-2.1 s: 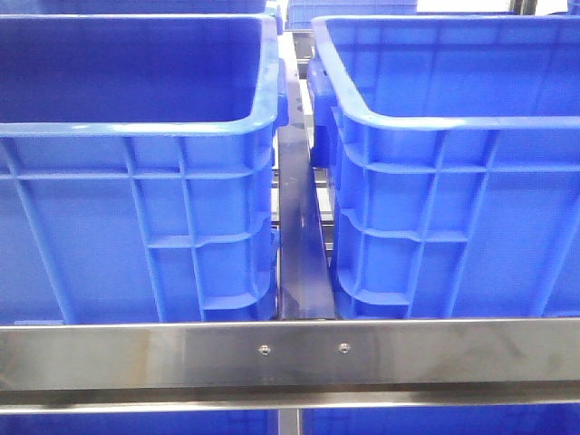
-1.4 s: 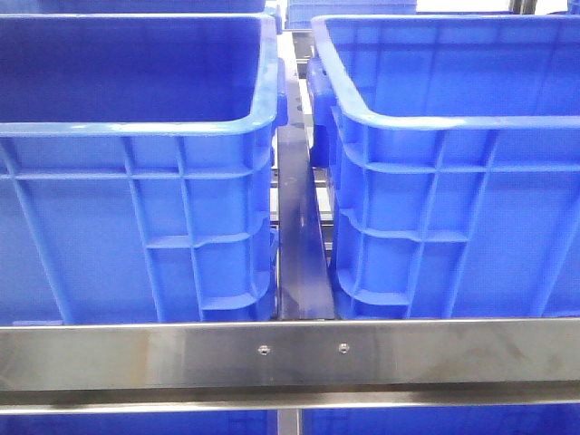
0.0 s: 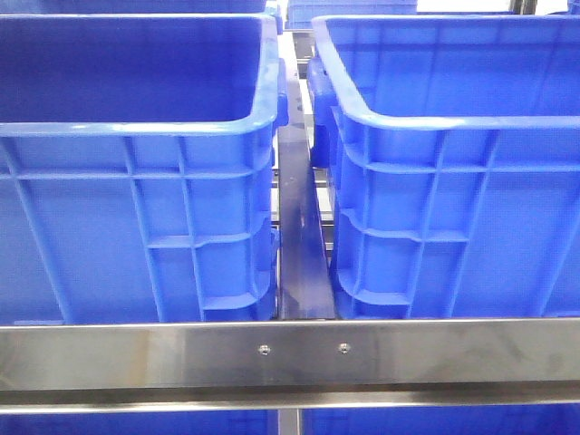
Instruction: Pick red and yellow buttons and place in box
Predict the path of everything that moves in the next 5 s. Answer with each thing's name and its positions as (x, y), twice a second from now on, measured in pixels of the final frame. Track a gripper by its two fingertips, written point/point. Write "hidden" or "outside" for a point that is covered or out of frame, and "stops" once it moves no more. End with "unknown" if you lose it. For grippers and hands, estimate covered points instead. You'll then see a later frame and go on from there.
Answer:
left gripper: outside outside outside (62, 73)/(140, 62) (95, 161)/(163, 154) (101, 189)/(170, 183) (100, 186)/(165, 179) (113, 198)/(159, 193) (119, 201)/(151, 198) (77, 118)/(113, 115) (24, 24)/(70, 22)

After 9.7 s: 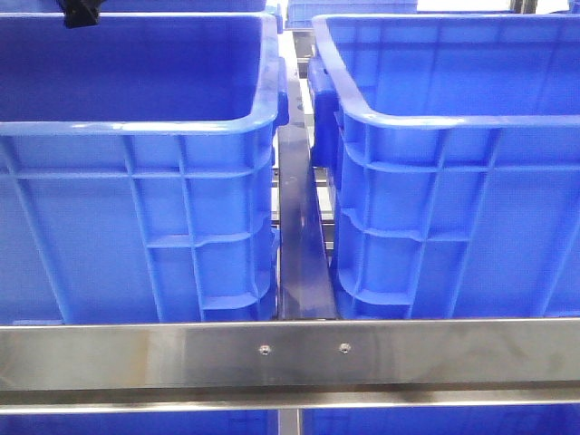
red push button: hidden hidden hidden hidden hidden (396, 21) (441, 64) (486, 108) (504, 125) hidden hidden
right gripper: outside outside outside outside outside outside outside (479, 112)/(506, 145) (479, 112)/(506, 145) (479, 106)/(517, 155) (497, 97)/(544, 155)

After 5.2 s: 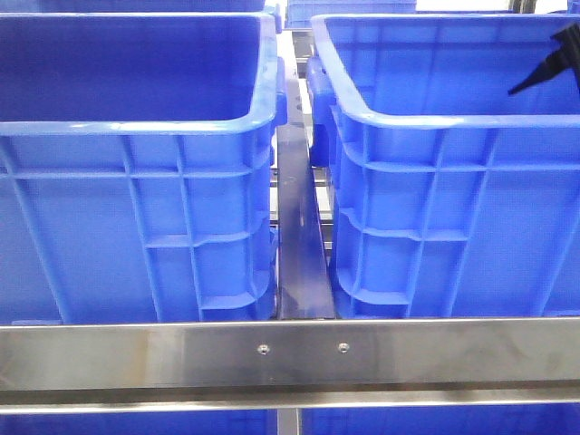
right gripper: (508, 93)/(557, 150) (505, 33)/(564, 82) outside outside outside outside outside outside outside outside outside

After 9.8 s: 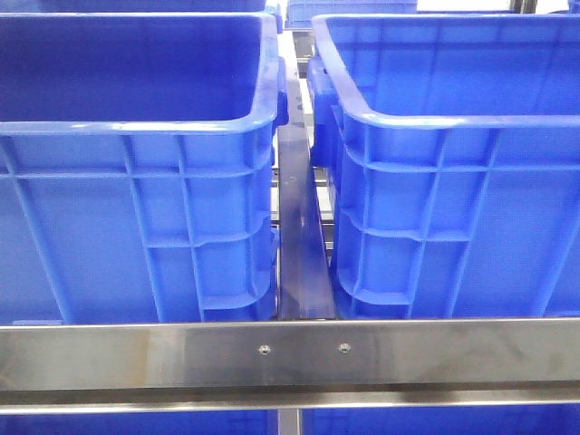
right gripper: outside outside outside outside outside outside outside outside (515, 19)/(555, 45) (551, 102)/(576, 130) (546, 113)/(574, 143)

